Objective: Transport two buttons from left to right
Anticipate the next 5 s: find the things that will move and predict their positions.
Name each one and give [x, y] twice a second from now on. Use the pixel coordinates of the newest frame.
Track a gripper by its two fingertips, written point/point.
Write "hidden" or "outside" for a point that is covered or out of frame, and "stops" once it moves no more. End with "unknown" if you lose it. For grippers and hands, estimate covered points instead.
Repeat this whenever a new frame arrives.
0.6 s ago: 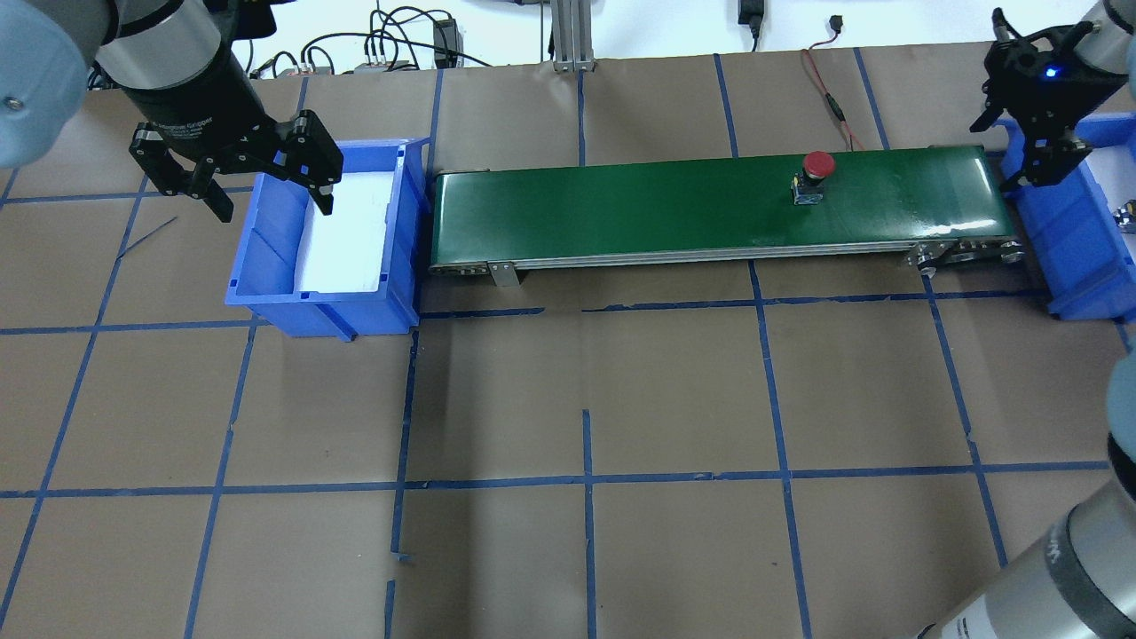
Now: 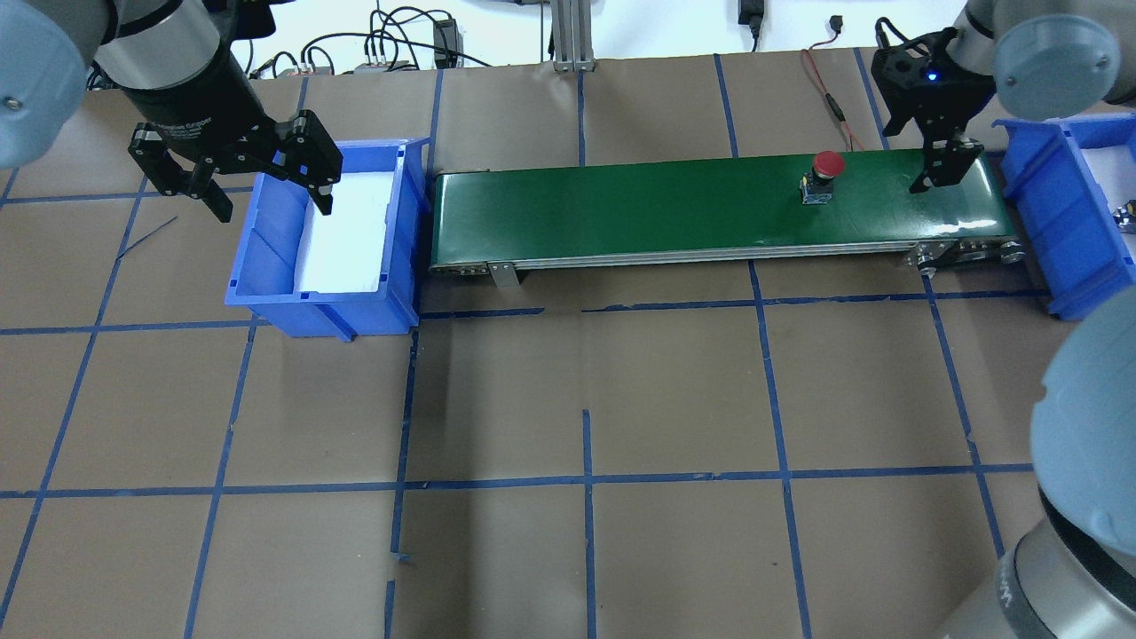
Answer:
red push button: [822, 178] [833, 177] [843, 176] [852, 176] [860, 176] [868, 176] [909, 160] [1060, 135] [1117, 168] [1123, 188] [1122, 198]
robot's right gripper: [904, 189]/[881, 136] [891, 197]/[874, 144] [879, 208]/[864, 155] [877, 207]/[863, 157] [878, 207]/[864, 158] [878, 203]/[866, 166] [925, 172]/[919, 152] [1111, 149]/[1103, 127] outside/[1129, 169] [1120, 230]/[1110, 210] [1119, 239]/[1105, 212]

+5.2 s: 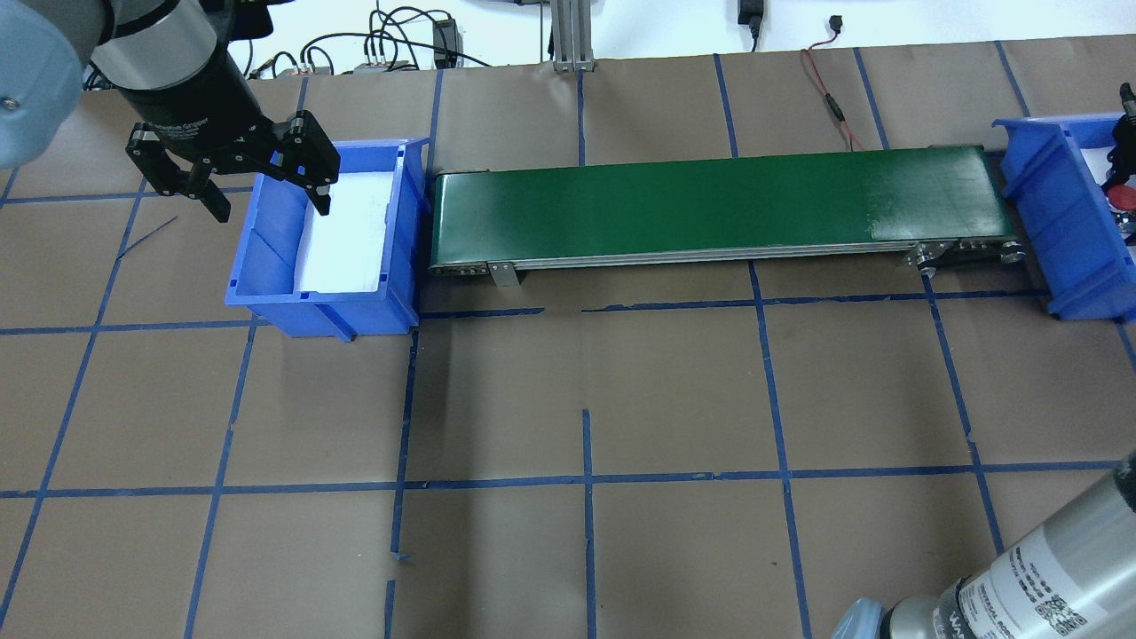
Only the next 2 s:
robot's right gripper: [1128, 236]/[1108, 201] outside outside [1056, 195]/[1071, 124] [847, 204]/[912, 144]

